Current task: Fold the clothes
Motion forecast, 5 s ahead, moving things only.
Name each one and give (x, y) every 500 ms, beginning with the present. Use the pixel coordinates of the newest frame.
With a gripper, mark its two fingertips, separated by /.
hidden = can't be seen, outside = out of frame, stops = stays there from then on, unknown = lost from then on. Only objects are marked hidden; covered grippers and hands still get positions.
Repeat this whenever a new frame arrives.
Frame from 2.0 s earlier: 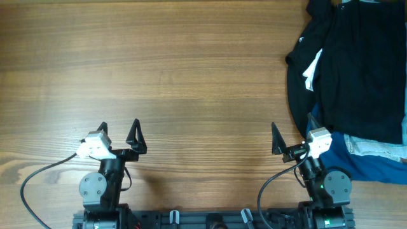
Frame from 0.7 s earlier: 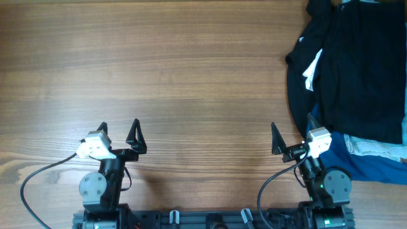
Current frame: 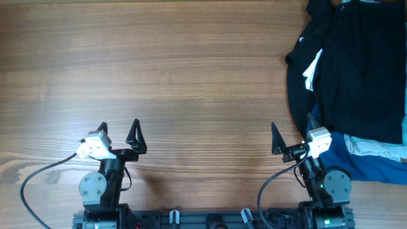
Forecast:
robot's left gripper: (105, 123)/(135, 121) (105, 123)/(135, 121) (105, 123)/(135, 121) (105, 123)/(135, 121) (108, 118)/(139, 120) (100, 107)/(133, 108) (101, 84)/(132, 76) (117, 103)/(145, 93) (121, 97)/(148, 88) stops
robot's right gripper: (274, 124)/(308, 116) (274, 124)/(308, 116) (274, 124)/(308, 116) (275, 123)/(310, 116) (278, 121)/(315, 111) (287, 107)/(331, 95) (279, 68)/(320, 57) (266, 70)/(297, 61) (286, 53)/(319, 57) (353, 54)/(378, 74) (321, 79)/(337, 88)

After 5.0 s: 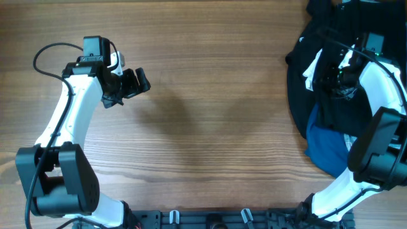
black shorts: (363, 73) (363, 73) (363, 73) (363, 73) (363, 73) (363, 73) (363, 73) (348, 68) (299, 83) (236, 111) (211, 122)
robot's left gripper: (123, 96)/(149, 85) (128, 92)/(144, 86) (116, 91)/(127, 84) (97, 97)/(115, 83) (102, 94)/(122, 80) (111, 90)/(133, 77) (111, 90)/(133, 77) (110, 87)/(132, 74) (77, 98)/(95, 80) (64, 106)/(81, 85) (95, 86)/(117, 72)
robot's right gripper: (321, 79)/(337, 88) (330, 87)/(330, 87) (236, 53)/(236, 53) (240, 67)/(268, 67) (294, 73)/(329, 77) (304, 92)/(337, 97) (334, 100)/(335, 100) (295, 61)/(295, 61) (182, 96)/(182, 95) (144, 148)/(148, 143) (205, 63)/(233, 58)

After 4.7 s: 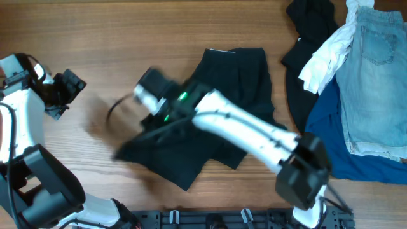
black shorts: (211, 122) (211, 122) (211, 122) (206, 117) (198, 109) (175, 108) (170, 108) stops
robot's left gripper: (68, 102)/(86, 83) (112, 82)/(138, 73) (97, 83)/(126, 74) (77, 88)/(105, 75) (55, 94)/(81, 76) (55, 95)/(81, 76) (67, 95)/(92, 78) (137, 90)/(163, 84) (170, 106)/(195, 105) (169, 112)/(186, 111) (178, 112)/(178, 112)
robot's right gripper: (151, 131)/(170, 115) (237, 50)/(264, 51) (253, 68)/(271, 70) (245, 69)/(245, 69) (169, 32)/(169, 32) (101, 50)/(126, 44) (202, 40)/(233, 39) (233, 67)/(261, 64) stops

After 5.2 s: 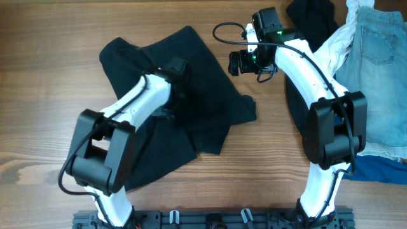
black shorts: (170, 108) (167, 102) (153, 102) (150, 103) (151, 104) (157, 100) (166, 95) (183, 85) (200, 75) (213, 67) (213, 67)
robot's left gripper: (172, 115)/(172, 115) (98, 110)/(98, 110) (57, 138)/(57, 138) (61, 136)/(74, 112) (72, 96)/(89, 79) (86, 84)/(108, 71) (109, 75)/(131, 65) (119, 62)/(143, 56) (157, 69)/(184, 73) (162, 58)/(187, 69) (174, 69)/(181, 73)
robot's right gripper: (233, 67)/(260, 65) (232, 67)/(257, 64) (222, 68)/(245, 63) (202, 67)/(222, 59) (197, 67)/(216, 60) (206, 66)/(207, 65) (217, 17)/(218, 17) (221, 12)/(250, 9) (235, 34)/(266, 31) (243, 35)/(274, 32) (243, 35)/(274, 33)

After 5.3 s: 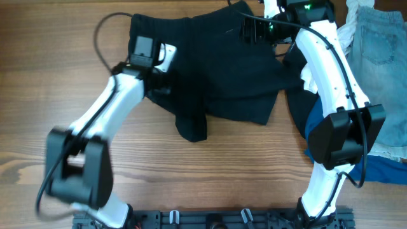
black shorts: (213, 67) (203, 71) (198, 75) (193, 79) (188, 83) (188, 83) (188, 83) (194, 77) (200, 70) (203, 67) (203, 67)
robot's left gripper: (165, 78)/(165, 78) (133, 118)/(134, 118) (101, 121)/(114, 106) (103, 83)/(121, 72) (119, 83)/(138, 75) (118, 84)/(138, 77) (118, 86)/(139, 78) (117, 85)/(138, 77) (116, 80)/(137, 73) (121, 52)/(143, 47) (121, 45)/(142, 41)
robot's right gripper: (243, 36)/(274, 33) (240, 47)/(270, 45) (240, 50)/(270, 49) (243, 75)/(272, 76) (241, 46)/(264, 43) (240, 51)/(261, 47) (242, 50)/(260, 47) (247, 14)/(248, 13) outside (229, 18)/(260, 13) (230, 30)/(260, 26)

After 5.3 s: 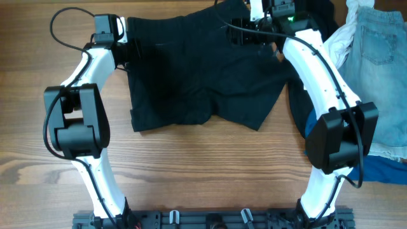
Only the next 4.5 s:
black shorts: (203, 67) (205, 69) (154, 85) (144, 90) (144, 90) (144, 90) (142, 90) (141, 90) (141, 90) (144, 83)
robot's left gripper: (127, 52)/(144, 49) (142, 58)/(142, 58) (69, 97)/(69, 97) (69, 113)/(70, 112) (64, 121)/(76, 108) (63, 120)/(75, 107) (73, 100)/(88, 90) (121, 74)/(141, 71) (141, 70)/(162, 71) (140, 64)/(164, 65)
robot's right gripper: (229, 33)/(259, 29) (228, 38)/(257, 34) (217, 48)/(246, 44) (202, 70)/(230, 65) (195, 72)/(224, 64) (195, 72)/(224, 63) (207, 65)/(237, 60) (228, 65)/(255, 63) (235, 69)/(236, 69) (243, 38)/(243, 38)

